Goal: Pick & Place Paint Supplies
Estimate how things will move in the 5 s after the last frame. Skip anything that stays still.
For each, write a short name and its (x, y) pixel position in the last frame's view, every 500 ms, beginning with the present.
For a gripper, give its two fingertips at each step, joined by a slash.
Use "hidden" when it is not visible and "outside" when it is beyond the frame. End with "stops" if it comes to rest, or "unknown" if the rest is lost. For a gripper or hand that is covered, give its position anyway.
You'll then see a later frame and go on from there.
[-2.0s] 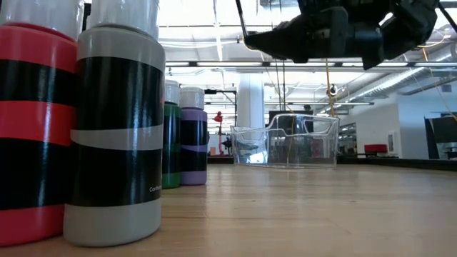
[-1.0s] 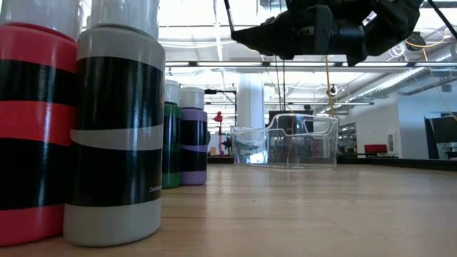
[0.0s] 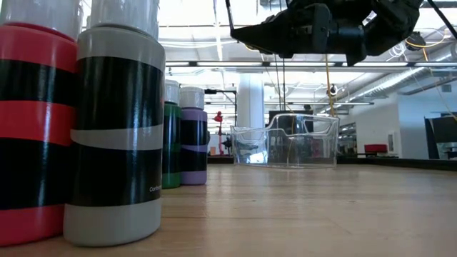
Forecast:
robot's left gripper: outside outside outside outside (148, 16)/(148, 16) (145, 55)/(145, 55) (143, 90)/(143, 90) (141, 99)/(142, 98) (143, 59)/(143, 58) (119, 47)/(119, 47) (122, 75)/(122, 75)
robot's right gripper: (233, 35)/(233, 35) (231, 36)/(231, 36) (232, 41)/(232, 41) (238, 70)/(236, 70) (254, 66)/(250, 67) (266, 83)/(264, 84) (276, 94)/(274, 95) (275, 93)/(273, 93) (276, 96)/(274, 96) (277, 92)/(275, 92) (267, 96)/(265, 96)

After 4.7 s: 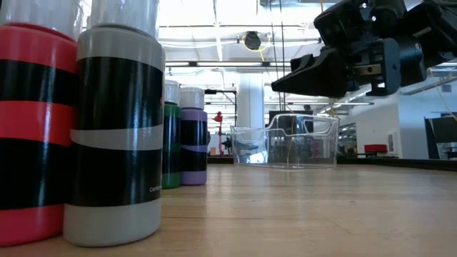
clear plastic bin: (286, 143) (286, 143) (286, 143) (286, 143) (293, 143) (301, 142) (295, 141) (288, 140) (285, 141) stops
robot's left gripper: (118, 61)/(118, 61) (124, 76)/(124, 76) stops
robot's right gripper: (275, 87)/(273, 87) (258, 108)/(258, 107) (303, 93)/(293, 90) (318, 104)/(308, 103) (332, 124)/(324, 122) (322, 127)/(322, 126) (312, 126)/(312, 126) (298, 123)/(298, 122) (291, 120)/(291, 120) (285, 107)/(282, 104) (254, 45)/(253, 50)

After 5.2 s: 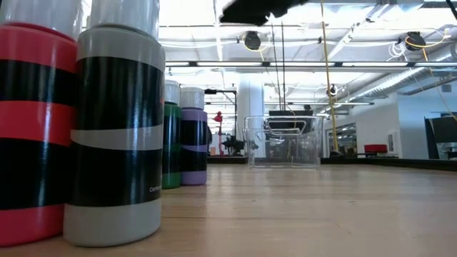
white paint bottle: hidden hidden hidden hidden hidden hidden hidden hidden (252, 83) (258, 115) (257, 131)
robot's right gripper: (225, 14)/(223, 21) outside (117, 1)/(115, 24) (115, 27)/(113, 48) (108, 37)/(108, 55) (107, 34)/(106, 42) outside outside (246, 57)/(249, 58) (258, 82)/(261, 83) (253, 103)/(256, 103)

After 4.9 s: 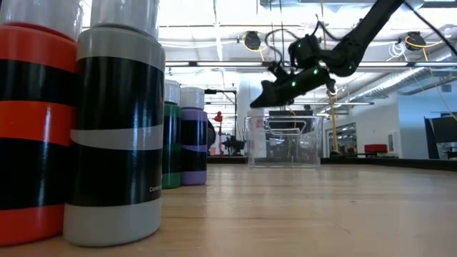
robot's left gripper: (125, 78)/(124, 78) (125, 78)/(125, 78) (125, 79)/(125, 79) (125, 79)/(125, 79) (125, 79)/(125, 79) (125, 79)/(124, 79) (126, 79)/(126, 78) (126, 77)/(126, 76) (124, 64)/(123, 63) (112, 7)/(112, 7) outside
robot's right gripper: (254, 98)/(257, 98) (252, 107)/(256, 107) (252, 80)/(258, 81) outside (345, 26)/(345, 26) (344, 48)/(344, 48) (343, 50)/(342, 50) (348, 58)/(348, 58) (354, 42)/(353, 43) (353, 46)/(353, 46) (354, 40)/(353, 40)

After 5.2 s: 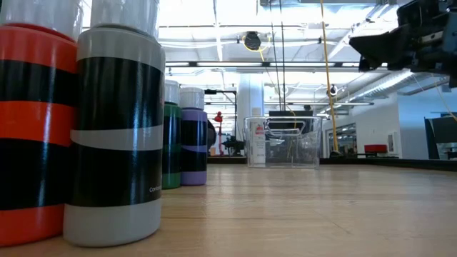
robot's left gripper: outside outside outside outside outside outside (15, 15)/outside (9, 8)/outside outside outside outside
robot's right gripper: (352, 49)/(352, 50) (353, 43)/(352, 43) (353, 39)/(353, 39) (353, 44)/(352, 44) stops

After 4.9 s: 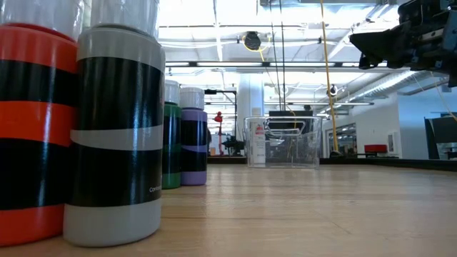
light green paint bottle: hidden (232, 4) (267, 45) (281, 84) (274, 97) (275, 112) (273, 126) (273, 130) (273, 133) (273, 136) (273, 136)
robot's left gripper: outside outside (262, 19)/(264, 14) (278, 57)/(282, 54) (271, 70)/(275, 67) (276, 81)/(280, 79) (275, 98)/(280, 96) (275, 100)/(280, 99) (275, 103)/(280, 101) (274, 103)/(282, 102) (250, 44)/(257, 43)
robot's right gripper: (353, 46)/(352, 46) (352, 51)/(352, 52) (353, 58)/(352, 59) (352, 56)/(352, 56) stops

